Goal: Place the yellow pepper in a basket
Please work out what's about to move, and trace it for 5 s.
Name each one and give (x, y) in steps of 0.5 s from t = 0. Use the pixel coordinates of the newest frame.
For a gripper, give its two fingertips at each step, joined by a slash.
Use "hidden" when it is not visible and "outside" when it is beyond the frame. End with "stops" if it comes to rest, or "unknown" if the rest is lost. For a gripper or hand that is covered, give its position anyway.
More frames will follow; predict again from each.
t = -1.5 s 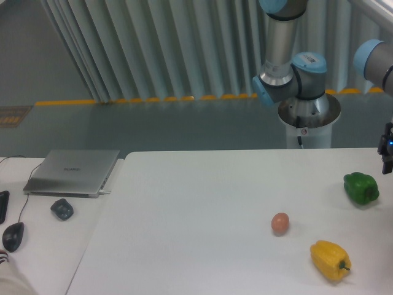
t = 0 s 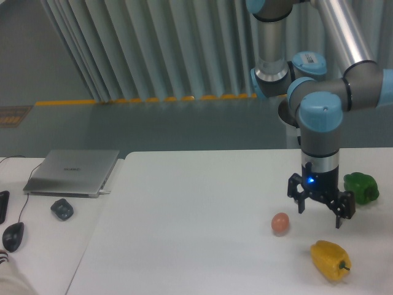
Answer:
yellow bell pepper: (330, 260) (330, 260) (330, 260) (330, 260) (330, 260) (330, 261) (330, 262) (323, 264) (321, 264) (322, 262) (335, 253)
gripper: (337, 226)/(303, 213) (329, 231)/(293, 223) (332, 236)/(295, 232) (338, 239)/(301, 237) (345, 246)/(309, 246) (347, 249)/(310, 249) (345, 254)/(309, 253) (335, 261)/(299, 260) (335, 263)/(299, 261) (334, 259)/(312, 257) (334, 255)/(318, 254)

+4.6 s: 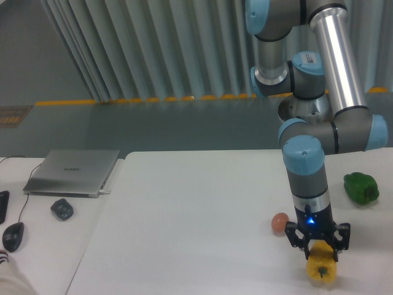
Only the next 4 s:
yellow bell pepper: (322, 262) (339, 250) hidden hidden hidden hidden hidden hidden hidden
gripper: (334, 259)/(313, 258) (338, 253)/(321, 251) outside/(389, 222) outside outside outside outside outside (387, 196)/(365, 172)

